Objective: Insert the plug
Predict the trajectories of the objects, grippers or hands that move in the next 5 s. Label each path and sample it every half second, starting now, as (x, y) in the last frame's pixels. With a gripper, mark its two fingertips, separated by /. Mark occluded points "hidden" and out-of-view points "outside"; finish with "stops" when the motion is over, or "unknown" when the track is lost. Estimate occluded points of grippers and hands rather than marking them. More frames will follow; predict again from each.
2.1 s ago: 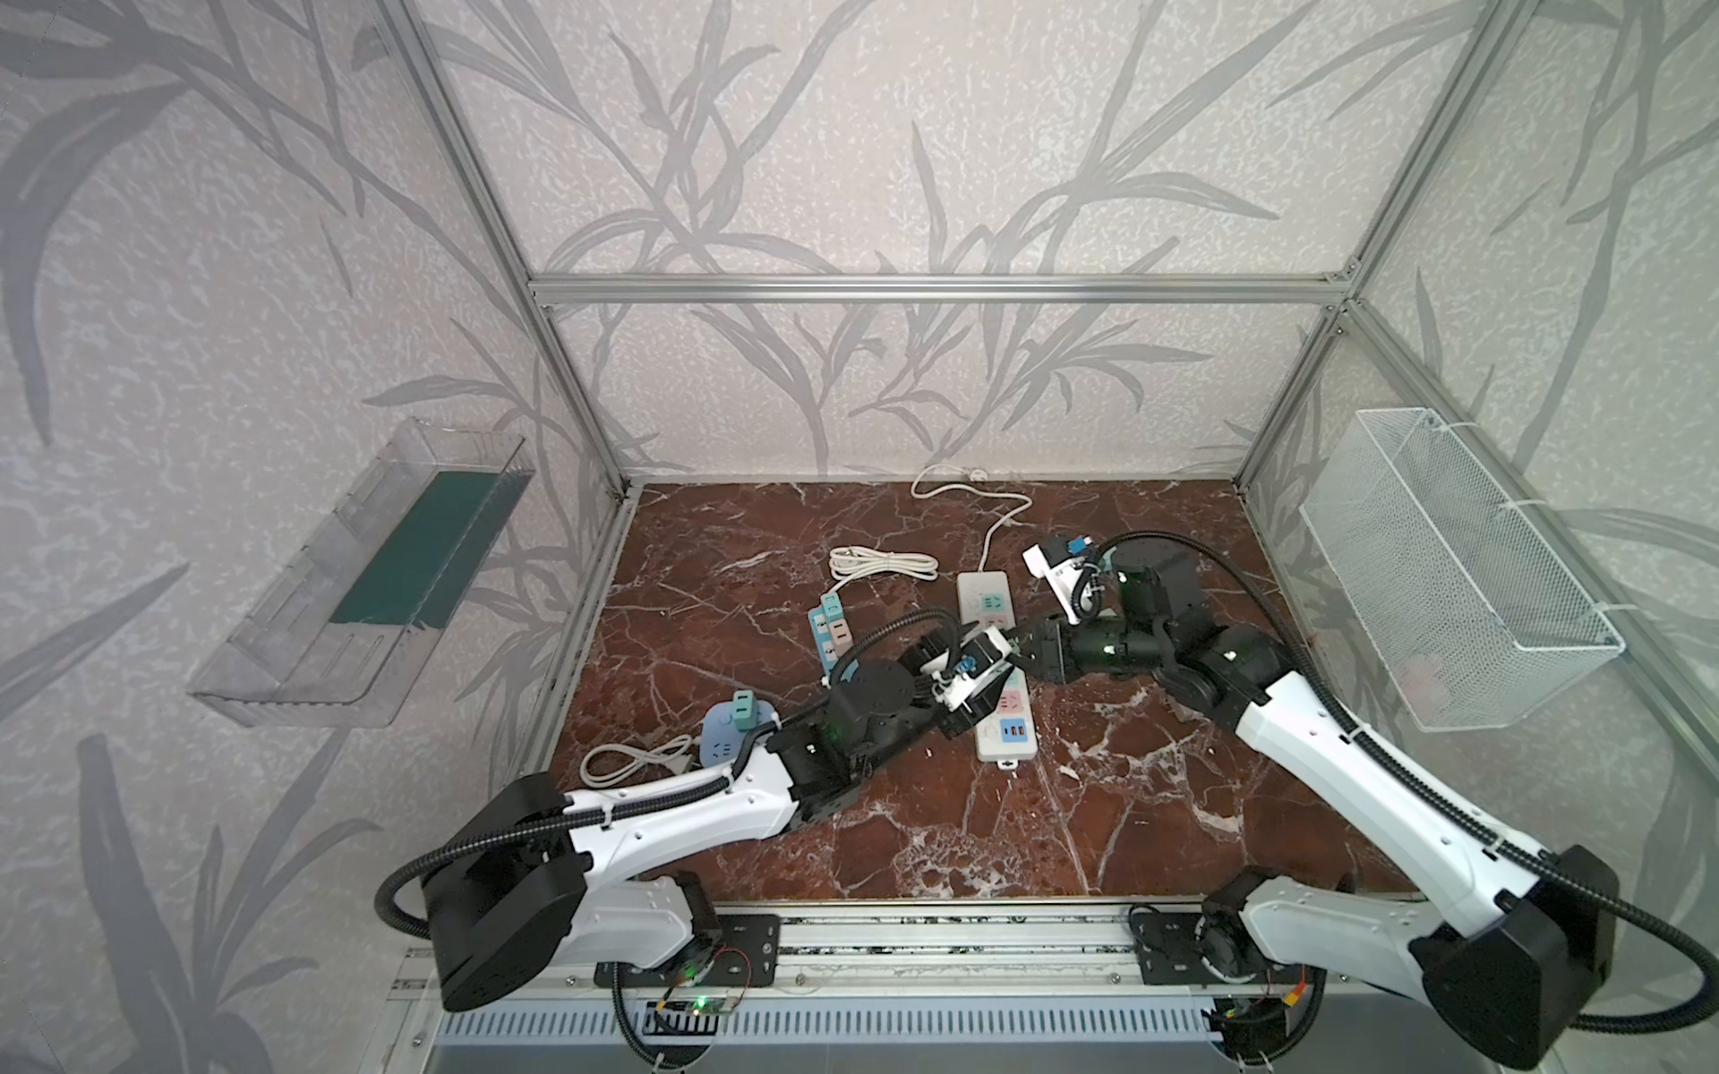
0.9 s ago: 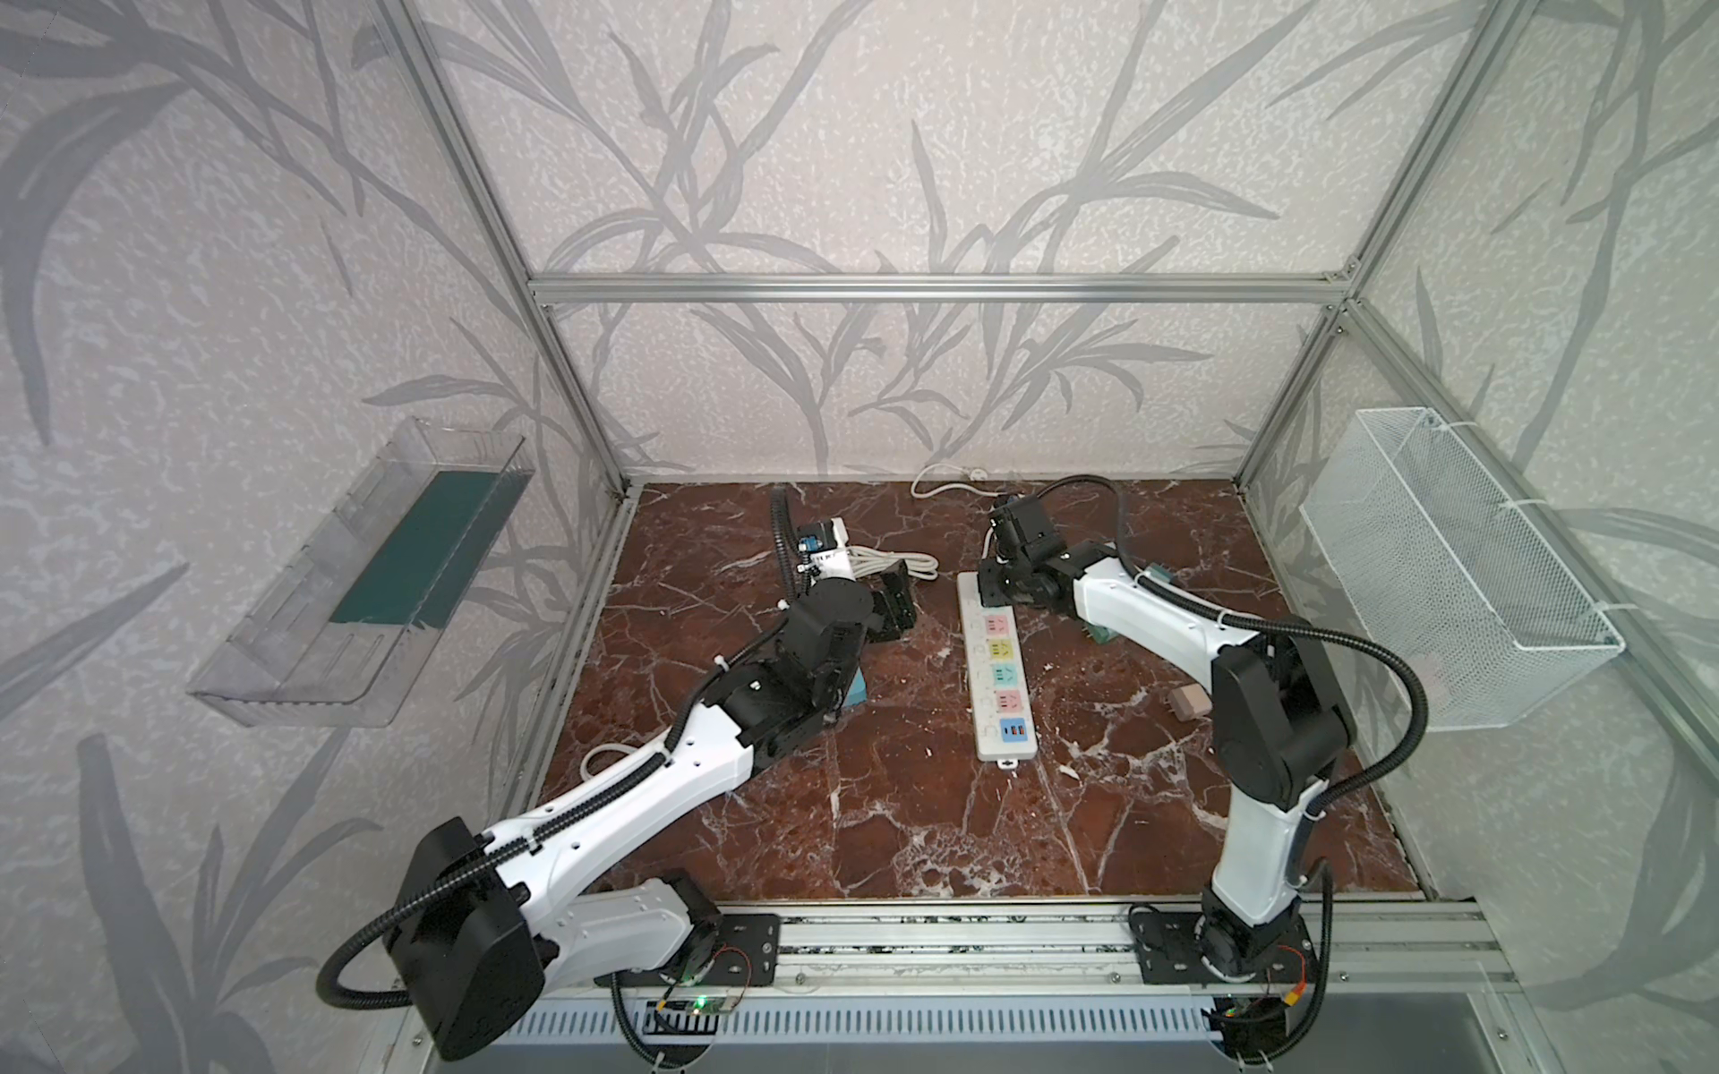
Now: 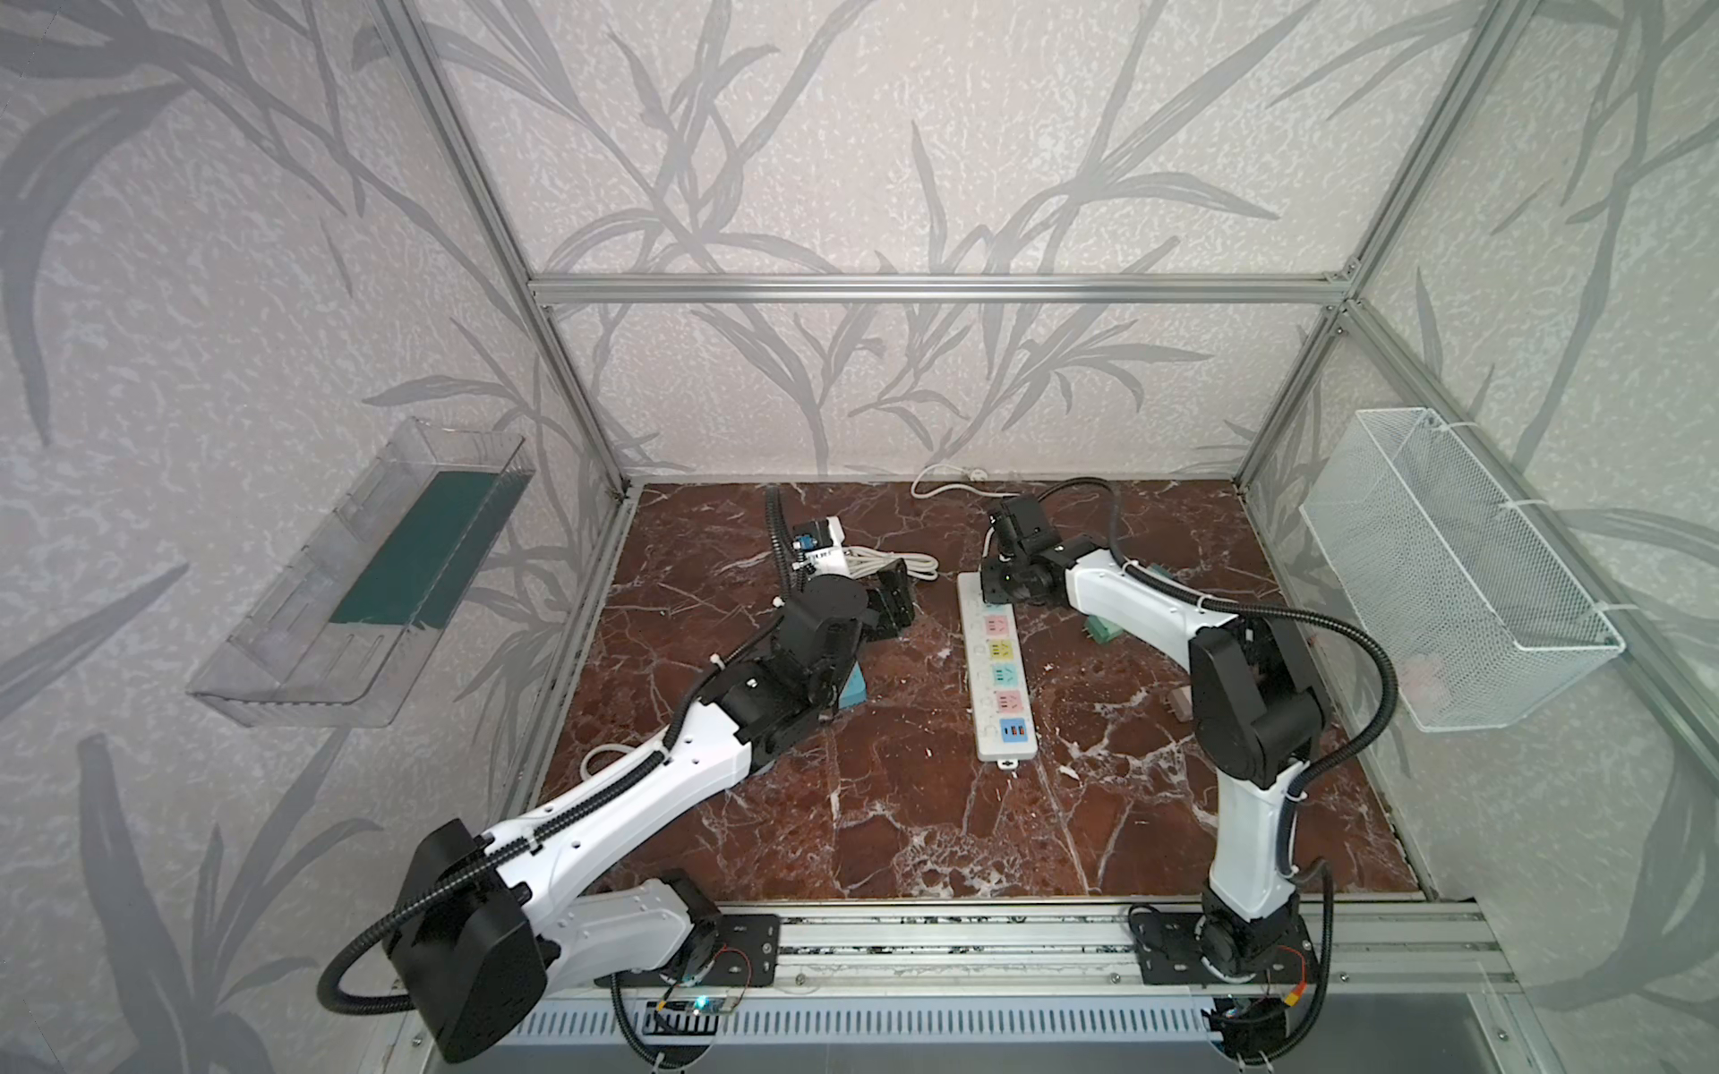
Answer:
robot's right gripper: (992, 581)/(1007, 580) (991, 582)/(1005, 582) (985, 585)/(999, 585) (984, 589)/(998, 589) (982, 593)/(997, 592) (972, 584)/(1006, 582) (995, 560)/(1026, 559) (998, 582)/(1028, 581) (1025, 550)/(1062, 552) (1031, 549)/(1072, 552) (1071, 535)/(1116, 541)

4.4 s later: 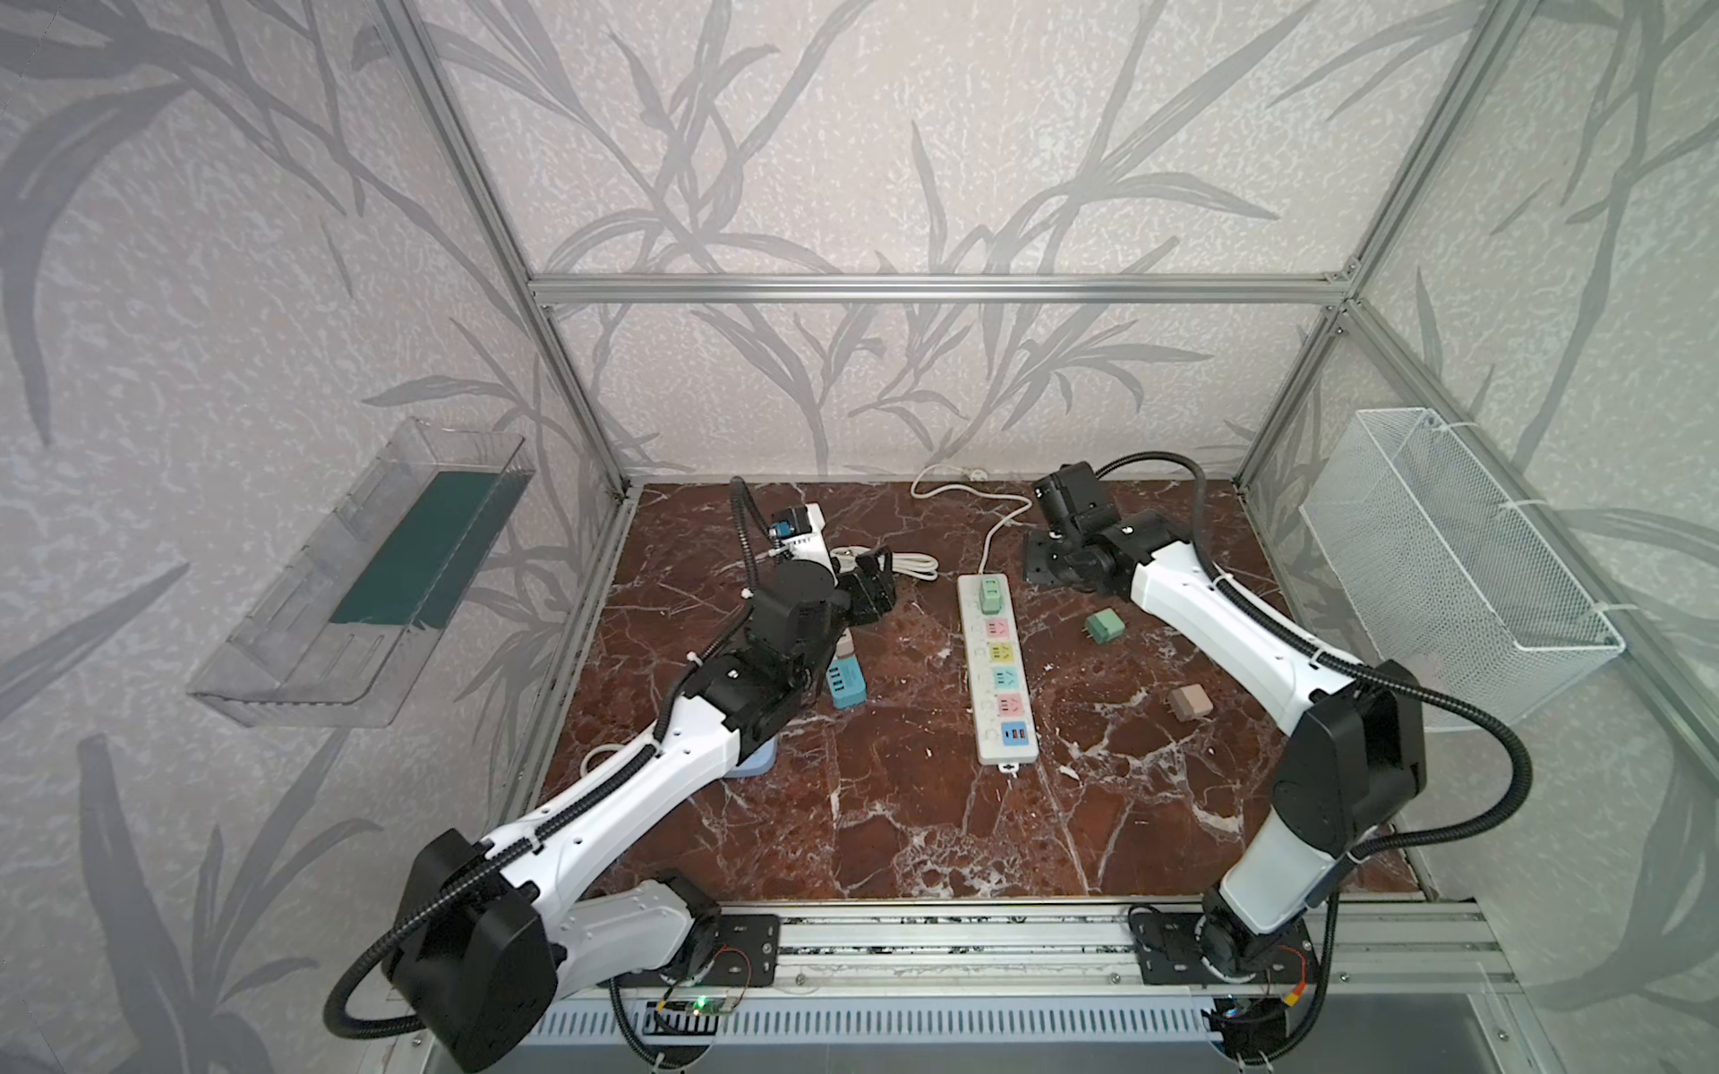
green plug: (1104, 626) (1104, 626) (1104, 626) (1104, 626) (1104, 626) (1103, 626) (1102, 628) (1105, 634) (1107, 697) (1099, 760) (1098, 766)
robot's left gripper: (843, 560)/(889, 549) (842, 560)/(887, 549) (846, 564)/(891, 553) (852, 568)/(895, 558) (852, 568)/(895, 558) (850, 568)/(894, 557) (846, 563)/(890, 553) (843, 562)/(886, 550) (856, 560)/(896, 551) (879, 565)/(916, 557) (883, 562)/(918, 555)
robot's right gripper: (1030, 556)/(1070, 559) (1056, 530)/(1100, 535) (1128, 577)/(1182, 594) (1114, 593)/(1157, 622) (1100, 602)/(1134, 631) (1099, 607)/(1128, 630) (1095, 611)/(1123, 632) (1099, 615)/(1119, 629) (1092, 670)/(1117, 680) (1088, 737)/(1115, 745) (1079, 742)/(1121, 759)

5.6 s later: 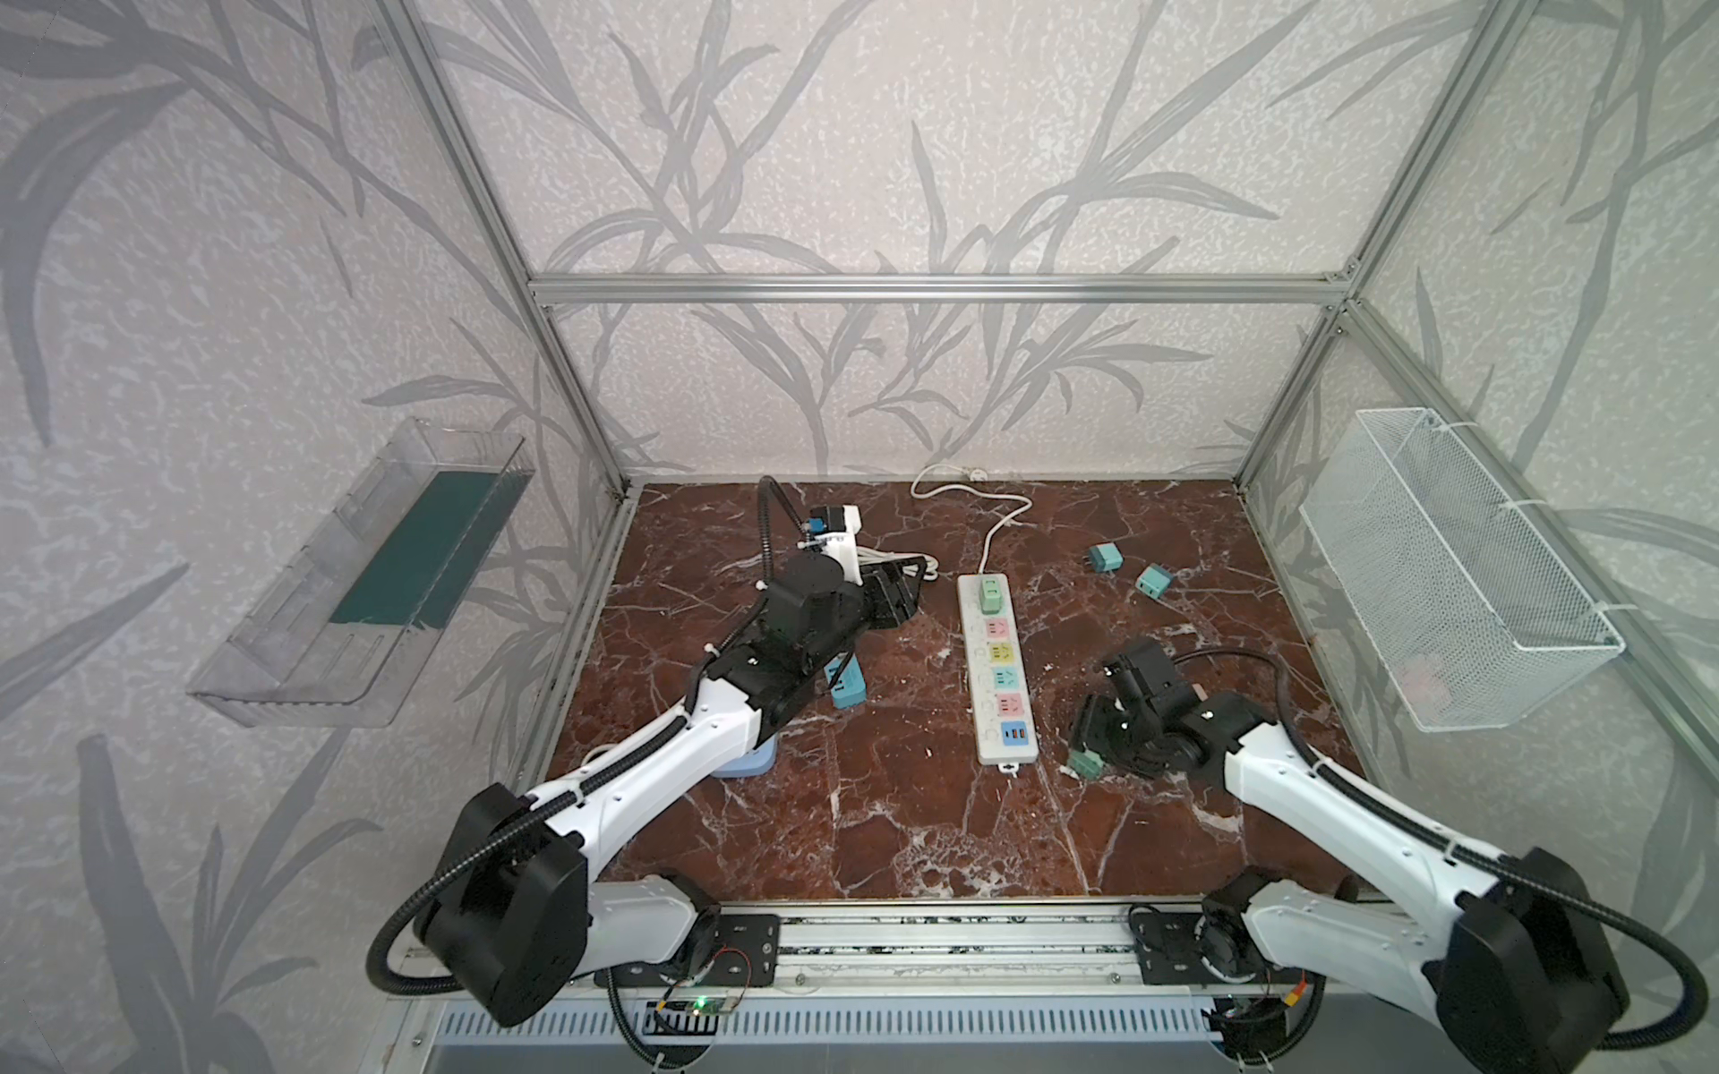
green plug: (1088, 760) (1088, 757) (1088, 757) (1088, 757) hidden hidden hidden (964, 645) (977, 659) stops
robot's left gripper: (895, 568)/(928, 565) (1023, 640)/(1059, 666) (1083, 695)/(1122, 734) (1079, 726)/(1116, 759) (1079, 748)/(1103, 771) (1085, 760)/(1094, 769) (1041, 662)/(1058, 681) (953, 653)/(966, 676) (965, 661)/(977, 686) (966, 663)/(977, 688) (942, 615)/(982, 664)
robot's right gripper: (1070, 725)/(1111, 743) (1164, 630)/(1197, 654) (1199, 643)/(1225, 675) (1206, 634)/(1234, 669) (1205, 635)/(1232, 670) (1207, 632)/(1234, 666) (1177, 630)/(1197, 651) (1036, 645)/(1054, 645) (985, 649)/(1004, 643) (962, 664)/(973, 657) (969, 642)/(980, 637)

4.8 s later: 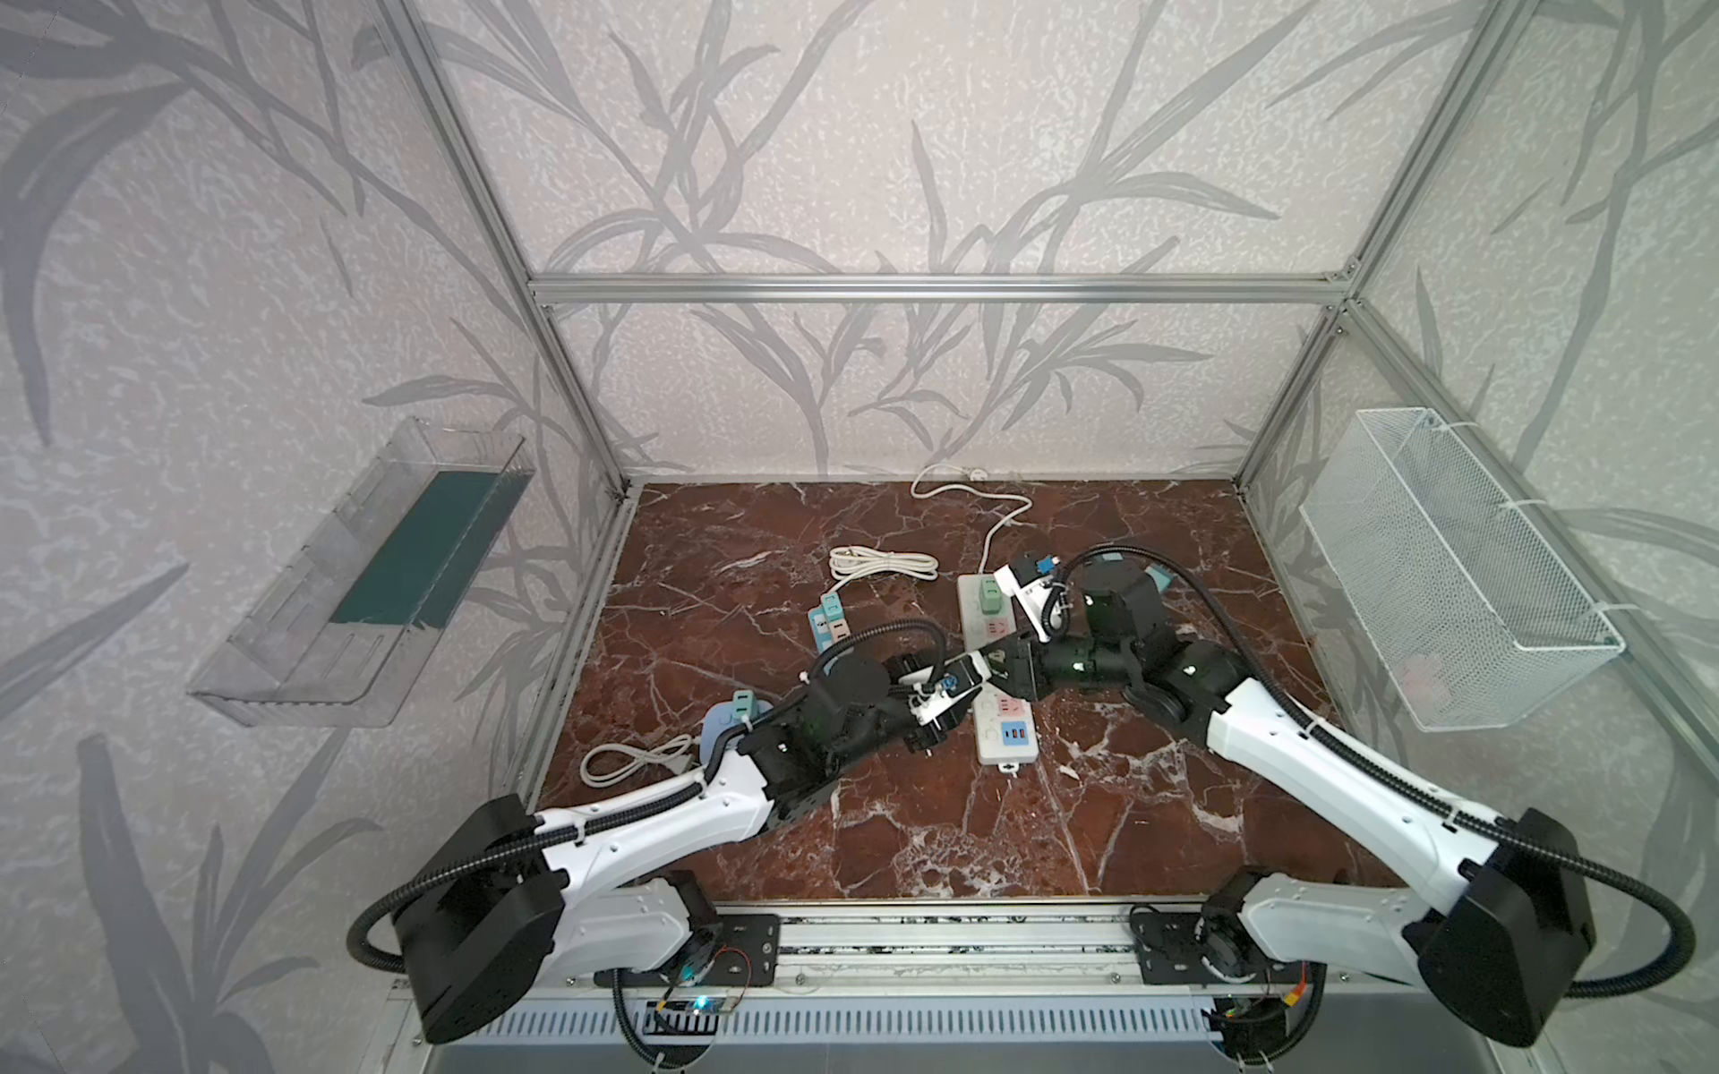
green plug: (983, 663) (996, 642) (1000, 624) stops
robot's left gripper: (960, 651)/(978, 686) (869, 568)/(932, 579) (874, 591)/(933, 591) stops
robot's right gripper: (963, 664)/(972, 659) (988, 608)/(1003, 605) (996, 622)/(1011, 619) (993, 602)/(1008, 601) (989, 604)/(1004, 603) (990, 605)/(1005, 604) (998, 608)/(1012, 608) (994, 614)/(1009, 614) (993, 613)/(1008, 613) (991, 601)/(1023, 601) (1008, 591)/(1039, 590)

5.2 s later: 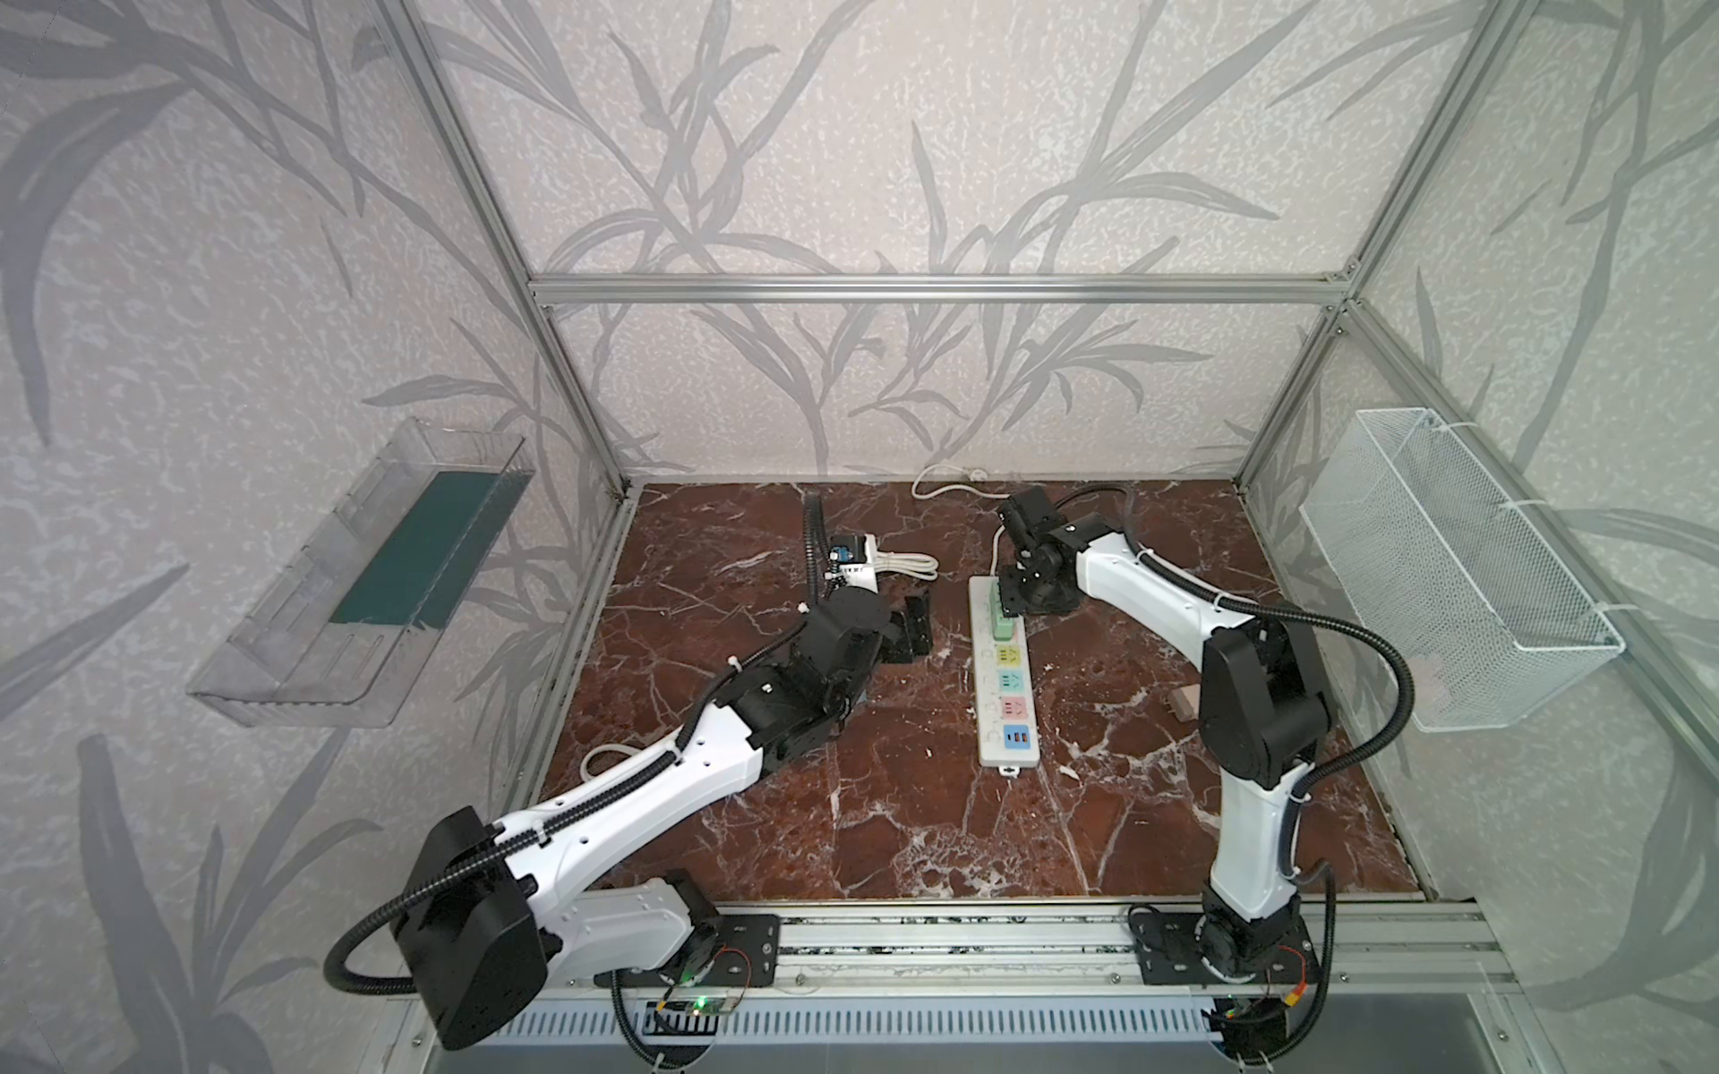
pink plug: (1190, 701) (1190, 701) (1190, 701) (1189, 701) (1187, 702) (1184, 705) (1147, 722) (1091, 741) stops
robot's left gripper: (868, 593)/(926, 591) (869, 592)/(927, 591) (876, 595)/(932, 593) (876, 592)/(932, 590) (875, 592)/(932, 590) (874, 590)/(930, 588) (874, 589)/(930, 587) (874, 589)/(930, 588) (875, 591)/(931, 591) (942, 602)/(988, 614) (1059, 700)/(1106, 723)
robot's right gripper: (1009, 604)/(1038, 602) (1042, 609)/(1083, 608) (1178, 659)/(1228, 688) (1176, 672)/(1217, 702) (1171, 684)/(1206, 711) (1172, 688)/(1198, 708) (1130, 704)/(1154, 718) (1073, 725)/(1109, 740) (1060, 730)/(1102, 751) (1111, 647)/(1156, 668) (1200, 586)/(1245, 619)

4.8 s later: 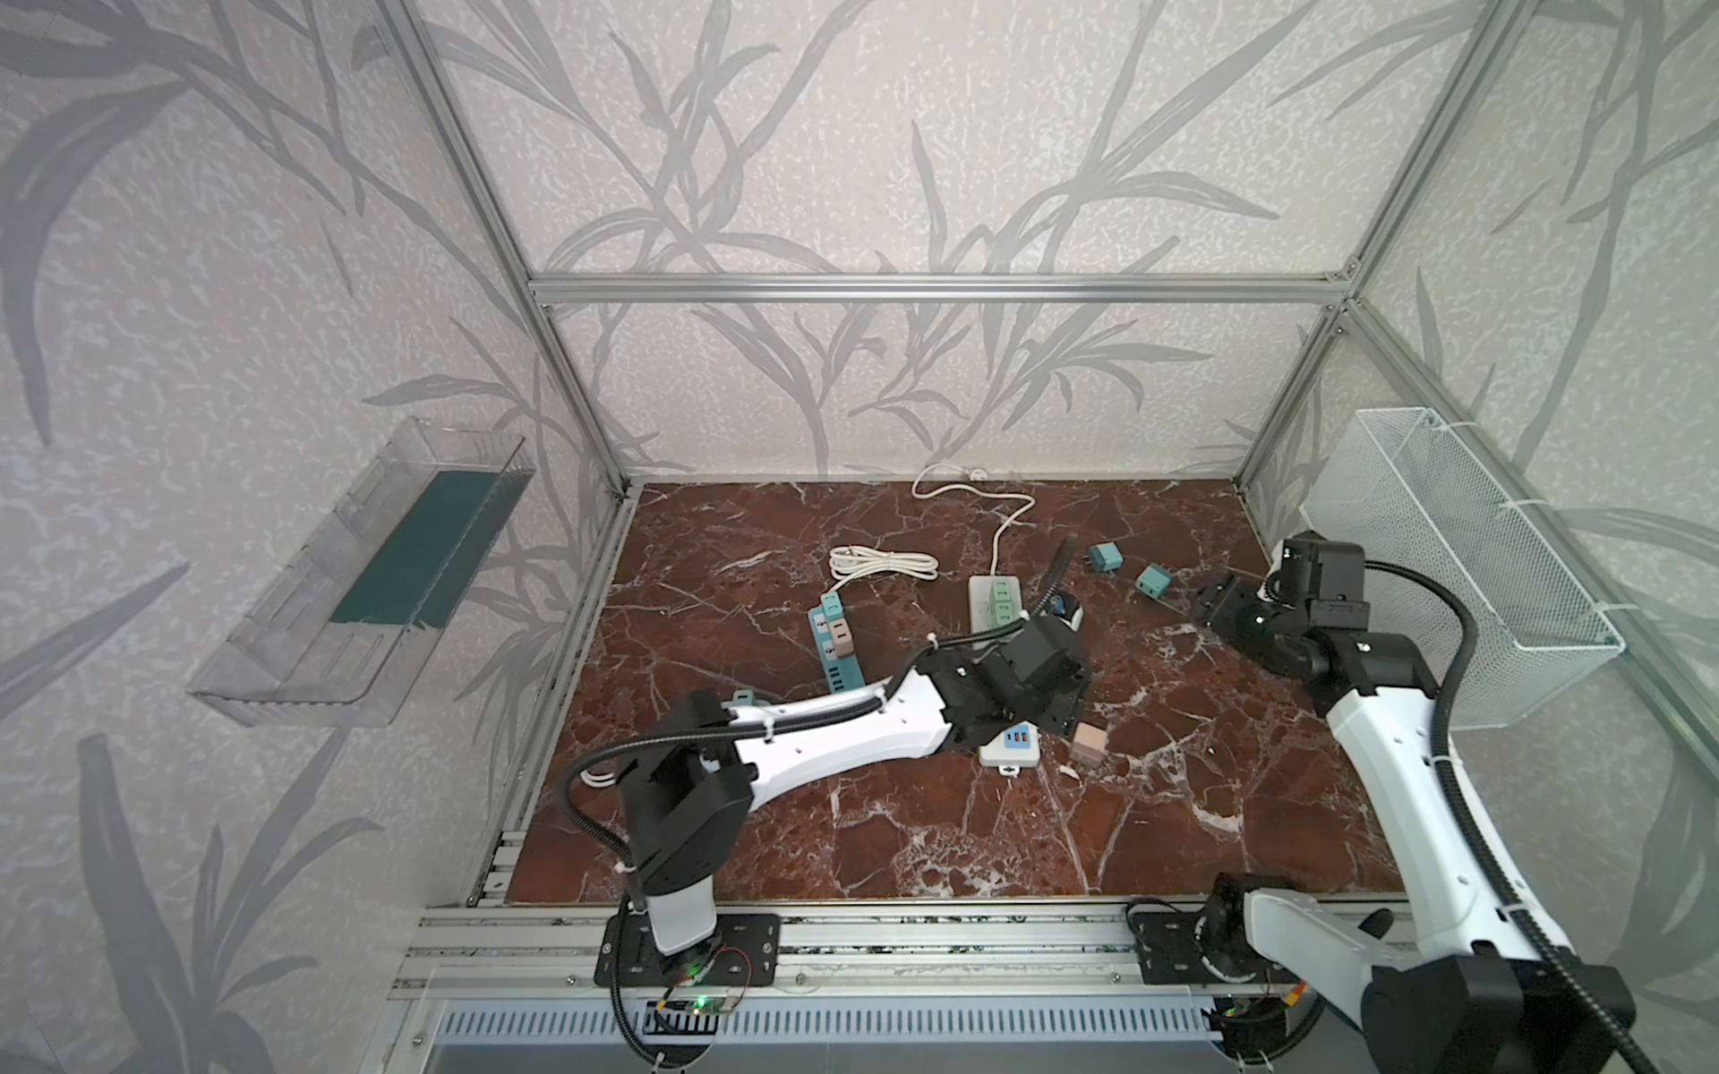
pink plug: (1088, 741) hidden hidden hidden hidden (960, 661) (970, 674) (970, 674) (970, 672) (1005, 650) (1012, 647)
robot's left gripper: (1038, 671)/(1084, 691) (1083, 722)/(1128, 745) (1070, 743)/(1104, 764) (1075, 746)/(1097, 762) (1040, 692)/(1062, 714) (953, 659)/(969, 684) (965, 674)/(979, 702) (963, 675)/(976, 703) (958, 663)/(975, 694) (901, 594)/(956, 632) (880, 599)/(938, 606)
robot's right gripper: (1193, 593)/(1237, 623) (1192, 590)/(1236, 623) (1184, 599)/(1227, 631) (1182, 601)/(1224, 632) (1157, 570)/(1188, 591) (1040, 636)/(1048, 635) (984, 673)/(1003, 662) (967, 679)/(975, 673) (966, 672)/(975, 666) (1003, 639)/(1017, 636) (1007, 639)/(1022, 636)

